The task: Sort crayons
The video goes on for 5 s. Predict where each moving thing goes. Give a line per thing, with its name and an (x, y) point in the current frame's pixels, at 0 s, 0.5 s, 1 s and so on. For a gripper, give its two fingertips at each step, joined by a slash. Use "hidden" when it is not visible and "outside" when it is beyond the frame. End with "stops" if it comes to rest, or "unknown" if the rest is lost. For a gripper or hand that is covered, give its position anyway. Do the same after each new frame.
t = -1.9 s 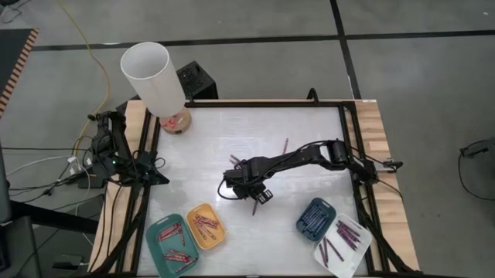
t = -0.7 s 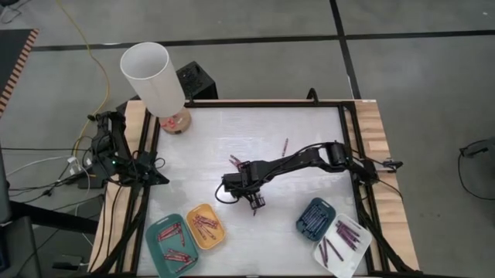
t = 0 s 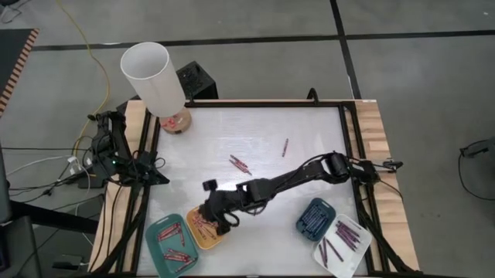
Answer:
orange crayon: (202, 219) (196, 225) (199, 228) (202, 230) stops
robot's right gripper: (201, 209)/(201, 209) (193, 222)/(193, 222) (195, 225)/(195, 224) (198, 222)/(198, 220) (201, 221)/(200, 217) (240, 163)/(240, 160) (230, 157)/(232, 150) (231, 159)/(233, 151) (232, 159)/(235, 153) (234, 155)/(234, 154) (226, 151)/(226, 150)

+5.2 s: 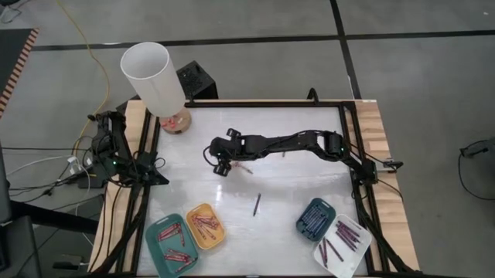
red crayon: hidden hidden (175, 222) (178, 232) (178, 239) (176, 240) (176, 243) (176, 246) stops
robot's right gripper: (220, 151)/(220, 151) (191, 179)/(191, 179) (169, 220)/(169, 220) (173, 234)/(173, 234) (171, 238)/(171, 238) (171, 239)/(171, 239) (171, 239)/(170, 236) (168, 231)/(165, 225) (215, 170)/(214, 164) (262, 132)/(264, 126) (287, 130)/(291, 126)

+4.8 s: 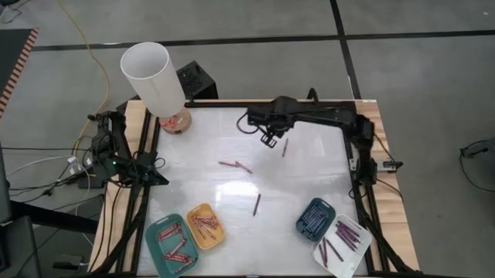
robot's right gripper: (279, 129)/(282, 124) (299, 134)/(304, 131) (286, 142)/(291, 141) (284, 141)/(288, 139) (285, 144)/(290, 143) (288, 143)/(297, 141) (288, 143)/(298, 142) (284, 147)/(294, 146) (281, 151)/(290, 150) (285, 153)/(287, 153) (285, 154)/(285, 154)

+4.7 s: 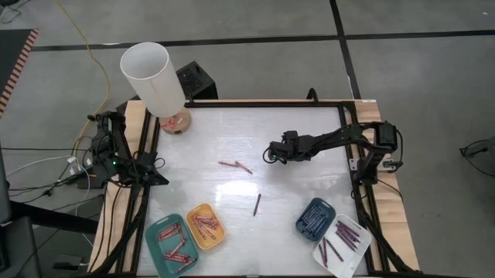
red crayon: hidden hidden (239, 154) (233, 162) (224, 176) (210, 193) (182, 220) (168, 235) (168, 236) (171, 237) (172, 238)
robot's right gripper: (286, 154)/(286, 154) (280, 154)/(280, 154) (262, 154)/(262, 154) (231, 169)/(231, 168) (224, 190)/(224, 190) (219, 195)/(219, 195) (184, 224)/(184, 223) (175, 239)/(175, 239) stops

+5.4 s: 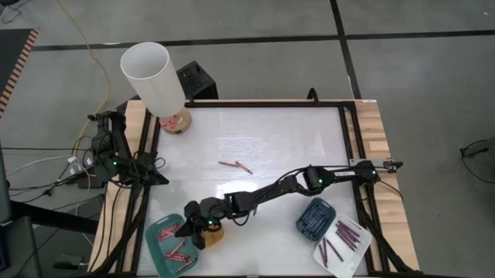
robot's right gripper: (175, 238)/(175, 238) (175, 238)/(175, 235) (177, 238)/(176, 233) (219, 181)/(220, 177) (243, 162)/(245, 154) (248, 167)/(251, 157) (245, 171)/(249, 161) (239, 175)/(244, 165) (241, 178)/(246, 170) (245, 176)/(245, 175) (240, 174)/(240, 174)

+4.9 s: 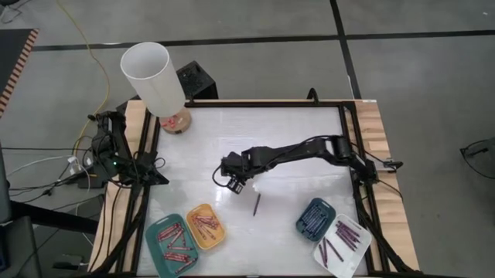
robot's right gripper: (244, 174)/(244, 174) (222, 195)/(222, 195) (200, 225)/(200, 224) (200, 232)/(200, 231) (200, 232)/(200, 232) (200, 232)/(200, 231) (201, 232)/(201, 230) (201, 231)/(201, 228) (199, 223)/(199, 220) (210, 187)/(211, 183) (224, 154)/(226, 150)

